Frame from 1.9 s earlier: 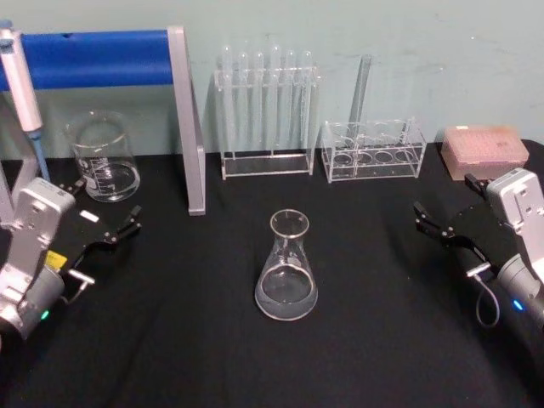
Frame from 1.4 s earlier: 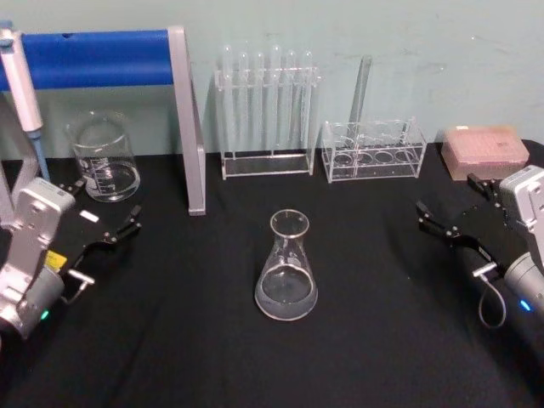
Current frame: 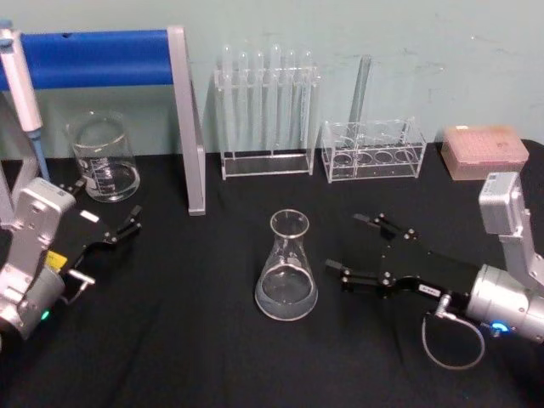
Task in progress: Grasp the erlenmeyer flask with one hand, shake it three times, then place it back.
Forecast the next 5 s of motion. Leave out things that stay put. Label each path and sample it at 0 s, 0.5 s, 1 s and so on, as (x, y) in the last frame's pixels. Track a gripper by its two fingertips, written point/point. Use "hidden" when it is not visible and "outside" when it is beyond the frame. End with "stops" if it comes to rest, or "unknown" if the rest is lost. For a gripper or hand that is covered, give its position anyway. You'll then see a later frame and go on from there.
glass erlenmeyer flask: (286, 269) (286, 269) (286, 269) (286, 269) (286, 269) (286, 269) (288, 267) (289, 265) (290, 259) (311, 217) (366, 179)
robot's right gripper: (331, 265)/(358, 222) (301, 266)/(326, 223) (286, 259)/(310, 217) (276, 257)/(300, 216) (274, 255)/(299, 216) (274, 255)/(299, 216) (277, 249)/(295, 220) (281, 243)/(292, 226) (281, 243)/(292, 225) (300, 196)/(315, 180) (370, 139)/(393, 130)

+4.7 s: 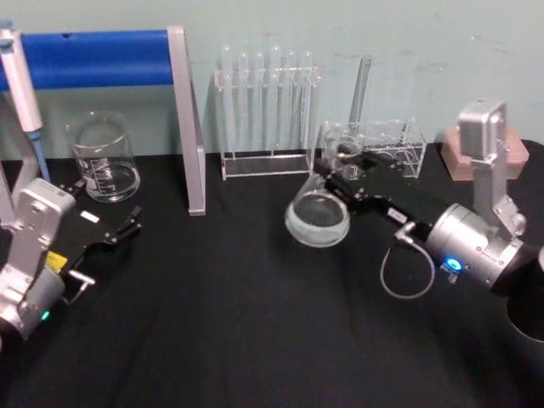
glass erlenmeyer flask: (324, 192) (395, 170) (424, 168) (379, 176) (364, 176) (360, 175) (413, 166) (389, 167) (320, 178) (336, 168) (414, 159)
robot's right gripper: (325, 164)/(343, 152) (399, 135)/(423, 128) (432, 140)/(457, 134) (392, 143)/(415, 135) (286, 179)/(306, 164) (315, 160)/(337, 147) (420, 135)/(446, 129) (406, 135)/(432, 129) (308, 152)/(331, 140) (322, 143)/(346, 133) (418, 128)/(445, 123)

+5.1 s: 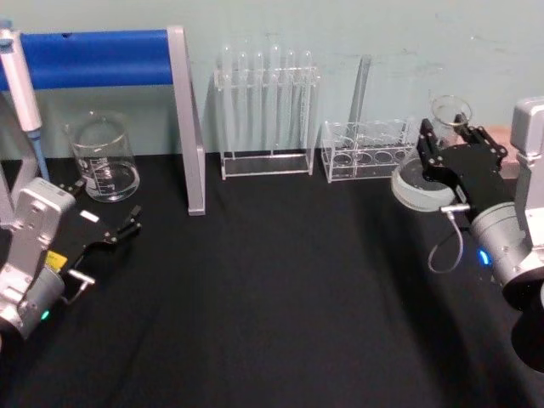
glass erlenmeyer flask: (432, 157) (401, 157) (403, 156) (406, 156) (408, 155) (425, 158) (354, 170) (320, 187) (317, 204) (314, 223) (311, 242)
robot's right gripper: (432, 128)/(460, 124) (398, 128)/(425, 123) (305, 145)/(329, 135) (304, 145)/(328, 135) (411, 127)/(438, 121) (432, 127)/(459, 122) (343, 146)/(366, 136) (315, 159)/(338, 147) (314, 171)/(336, 157) (313, 206)/(331, 189) (308, 233)/(323, 215)

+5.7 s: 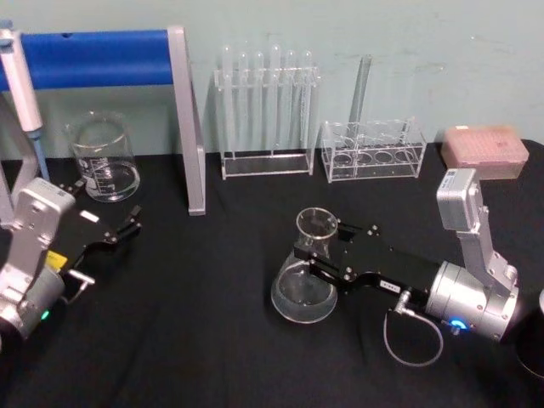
robot's right gripper: (302, 246)/(315, 227) (299, 248)/(312, 230) (296, 249)/(309, 230) (296, 249)/(309, 230) (295, 252)/(308, 233) (295, 254)/(308, 235) (295, 254)/(308, 235) (292, 259)/(311, 232) (288, 267)/(316, 226) (291, 263)/(321, 223) (312, 278)/(339, 236)

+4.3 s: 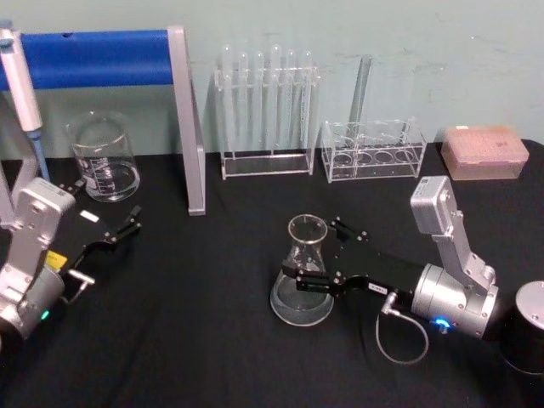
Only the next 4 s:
robot's right gripper: (288, 265)/(317, 225) (299, 273)/(327, 231) (341, 276)/(370, 236) (402, 213)/(447, 190) (412, 193)/(462, 178) (409, 206)/(458, 192) stops

